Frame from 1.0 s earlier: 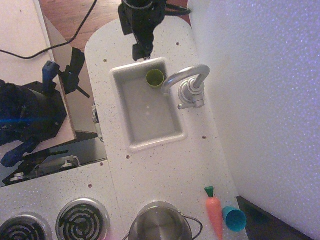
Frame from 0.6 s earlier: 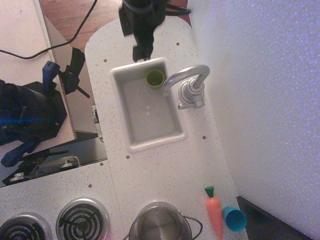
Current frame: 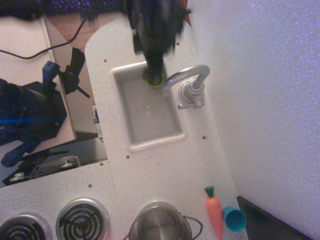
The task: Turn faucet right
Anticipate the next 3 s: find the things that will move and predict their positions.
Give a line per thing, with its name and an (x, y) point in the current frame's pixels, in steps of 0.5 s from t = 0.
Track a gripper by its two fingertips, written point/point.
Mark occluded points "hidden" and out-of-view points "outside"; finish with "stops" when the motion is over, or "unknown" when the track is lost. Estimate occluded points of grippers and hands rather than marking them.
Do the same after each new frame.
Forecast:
silver faucet: (189, 86) (190, 87) (190, 88) (192, 89) (199, 94) stops
black robot gripper: (147, 80)/(157, 84) (148, 98)/(157, 103) (143, 104)/(151, 109) (144, 95)/(153, 97) (168, 86)/(180, 92) (160, 83)/(173, 89) (104, 63)/(117, 65)

